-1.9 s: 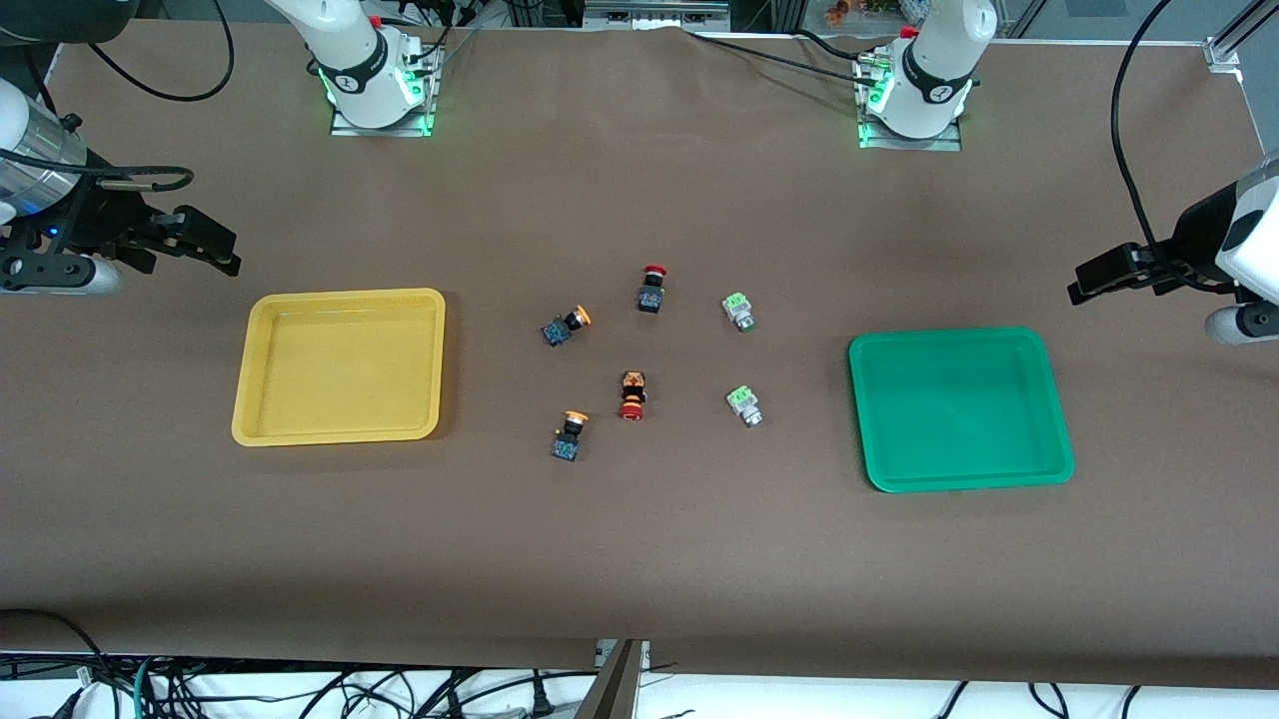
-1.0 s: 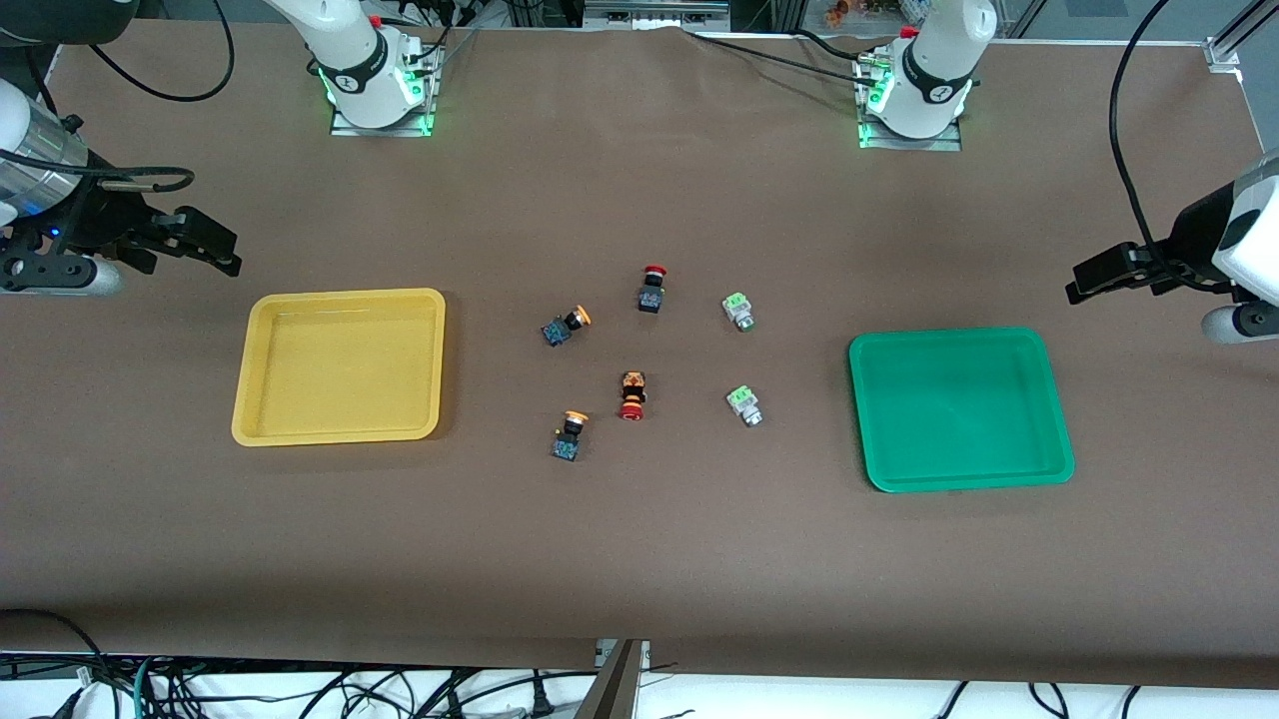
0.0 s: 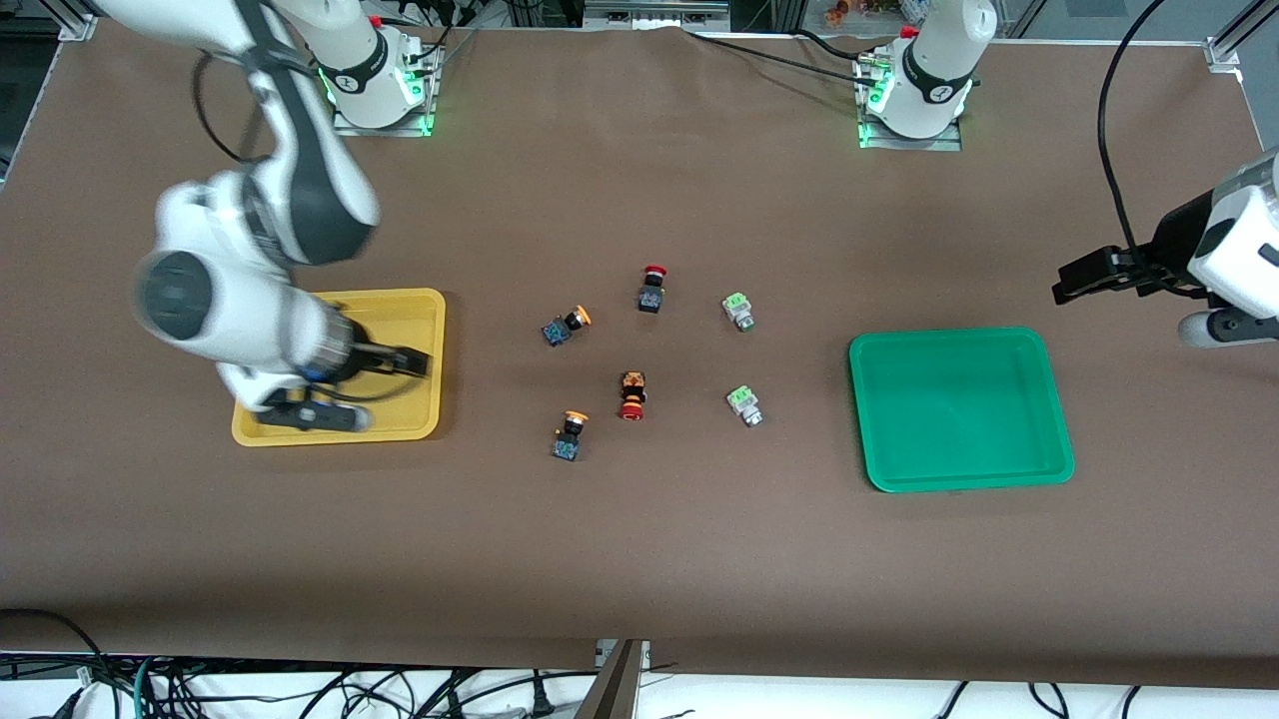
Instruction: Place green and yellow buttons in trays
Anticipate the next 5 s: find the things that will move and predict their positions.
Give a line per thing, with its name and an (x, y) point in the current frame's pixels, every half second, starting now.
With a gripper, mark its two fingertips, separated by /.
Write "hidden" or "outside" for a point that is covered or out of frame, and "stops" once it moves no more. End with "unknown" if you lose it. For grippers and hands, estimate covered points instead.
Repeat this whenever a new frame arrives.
yellow-capped push button: (570, 435) (570, 435) (570, 435) (512, 439) (389, 409) (366, 361) (366, 357) (366, 357) (366, 357) hidden hidden
yellow-capped push button: (566, 326) (566, 326) (566, 326) (566, 326) (566, 326) (566, 326) (566, 326) (566, 326) (559, 326) (468, 331) (418, 345)
green and white push button: (737, 312) (737, 312) (737, 312) (737, 312) hidden hidden hidden hidden hidden (945, 383) (967, 383)
robot's left gripper: (1057, 296)/(1132, 288) (1013, 305)/(1086, 300) (873, 350)/(934, 337) (776, 338)/(825, 319) (731, 319)/(776, 297) (718, 312)/(761, 290) (723, 311)/(746, 299) (726, 312)/(746, 303) (797, 339)/(822, 337) (918, 373)/(942, 376) (964, 378)/(987, 382)
robot's right gripper: (361, 366)/(420, 371) (529, 419)/(576, 438) (551, 431)/(590, 447) (539, 438)/(561, 447) (369, 407)/(394, 408) (342, 356)/(375, 358) (383, 347)/(427, 360) (529, 315)/(562, 344) (548, 321)/(572, 345) (466, 336)/(486, 346) (385, 349)/(406, 356)

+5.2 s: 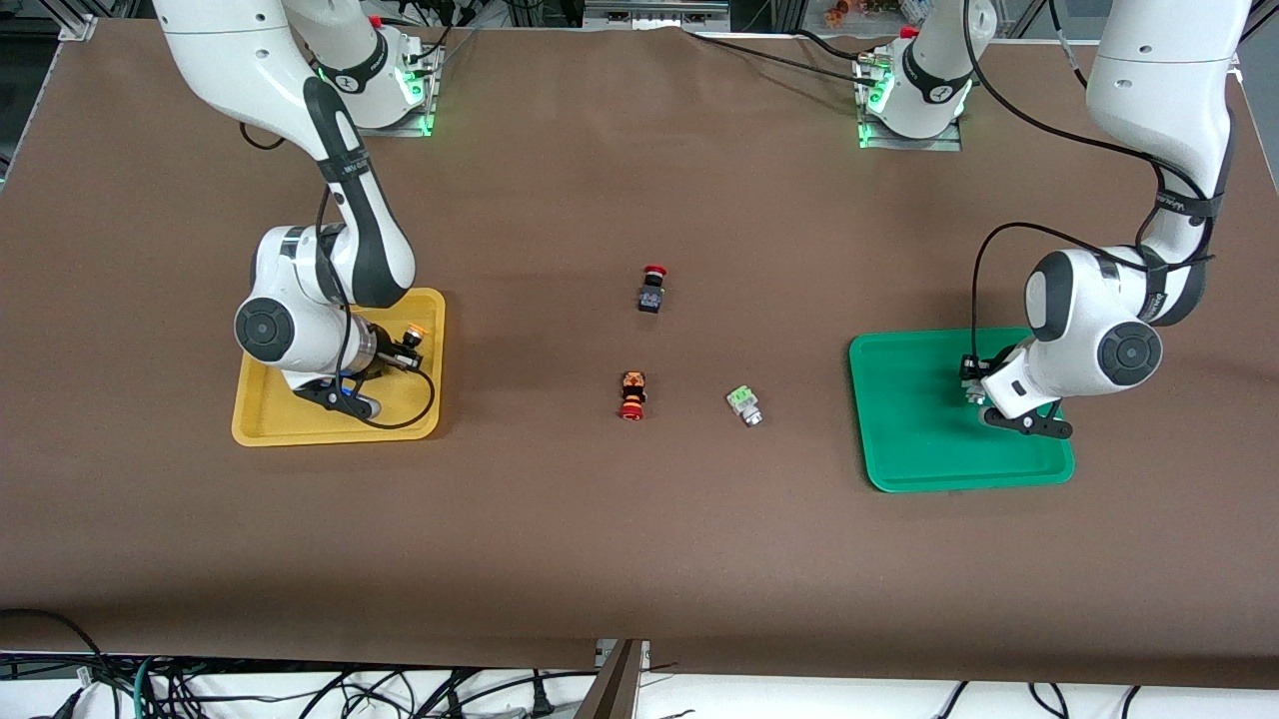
green and white push button: (743, 405) (743, 405) (743, 405) (743, 405) hidden hidden hidden hidden (919, 415) (911, 402) (907, 395)
robot's left gripper: (966, 375)/(989, 380) (972, 376)/(1003, 382) (895, 398)/(948, 396) (764, 399)/(814, 380) (720, 404)/(766, 380) (725, 406)/(759, 387) (727, 402)/(746, 392) (807, 401)/(832, 398) (903, 404)/(927, 406) (894, 390)/(917, 392) (905, 395)/(959, 400)
robot's right gripper: (393, 352)/(414, 359) (382, 363)/(424, 377) (300, 353)/(362, 362) (233, 302)/(301, 308) (154, 233)/(221, 240) (149, 235)/(223, 240) (135, 240)/(211, 245) (132, 261)/(208, 267) stops

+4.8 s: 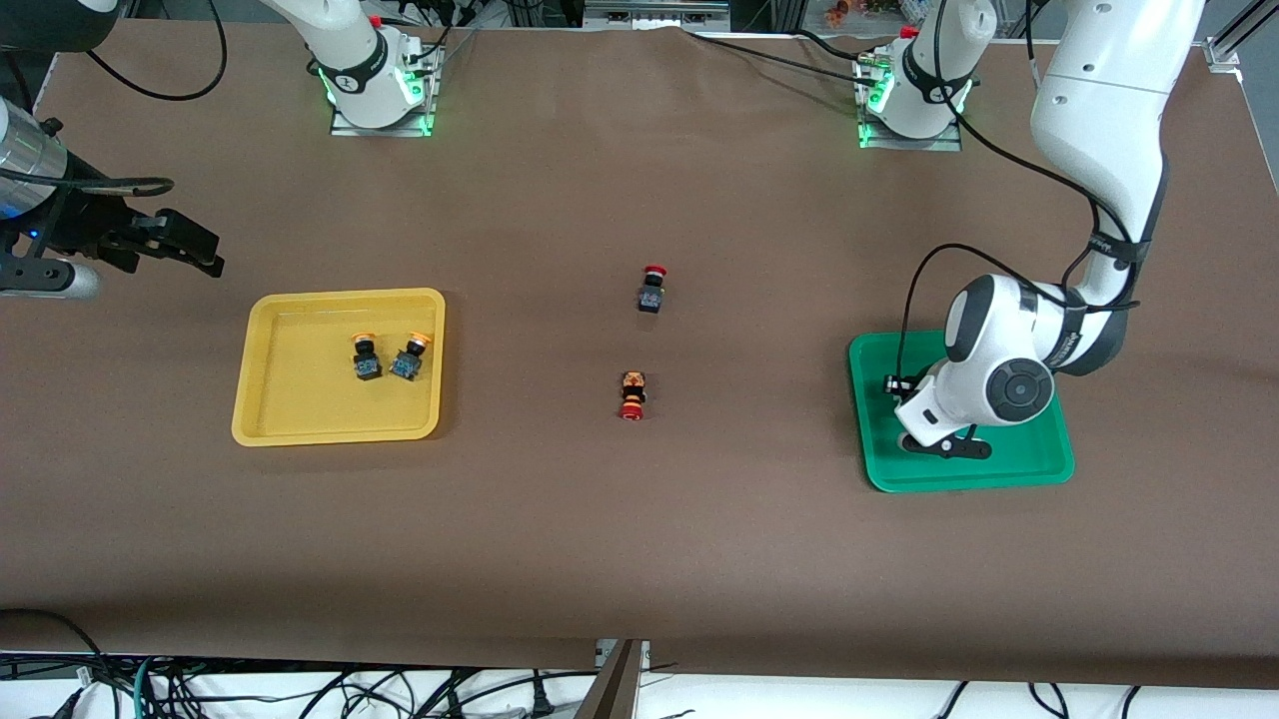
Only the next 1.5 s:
robot's left gripper: (894, 388)/(925, 391) (938, 395)/(1003, 399) (1034, 349)/(1113, 347) (1067, 314)/(1148, 310)

